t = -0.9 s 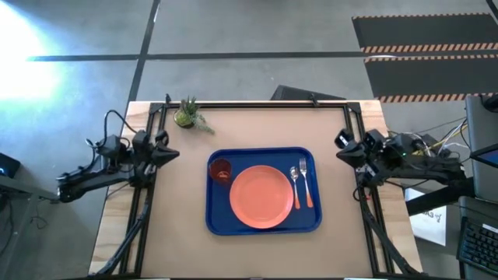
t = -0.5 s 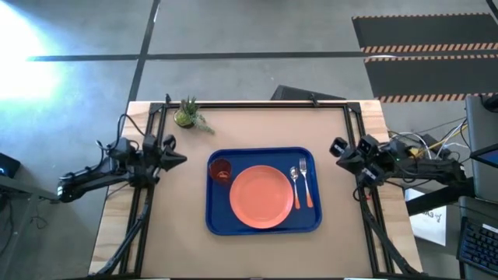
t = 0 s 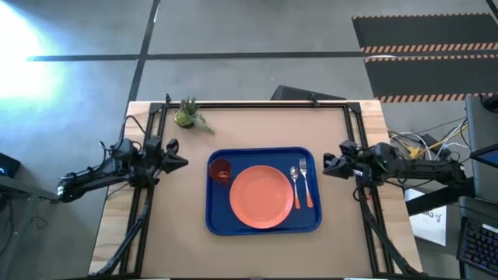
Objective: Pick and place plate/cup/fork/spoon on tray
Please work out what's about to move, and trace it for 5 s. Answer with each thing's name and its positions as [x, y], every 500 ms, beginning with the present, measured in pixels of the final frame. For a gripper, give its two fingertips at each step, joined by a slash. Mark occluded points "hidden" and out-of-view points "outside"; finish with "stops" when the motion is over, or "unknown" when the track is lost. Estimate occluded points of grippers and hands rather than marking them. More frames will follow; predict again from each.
left gripper: [188, 163]/[188, 162] [194, 159]/[194, 158] [196, 151]/[196, 149] stops
right gripper: [323, 172]/[323, 173] [316, 175]/[316, 177] [315, 172]/[315, 173] [313, 168]/[313, 170] [310, 151]/[310, 152] [310, 160]/[310, 162] [310, 156]/[310, 157] stops

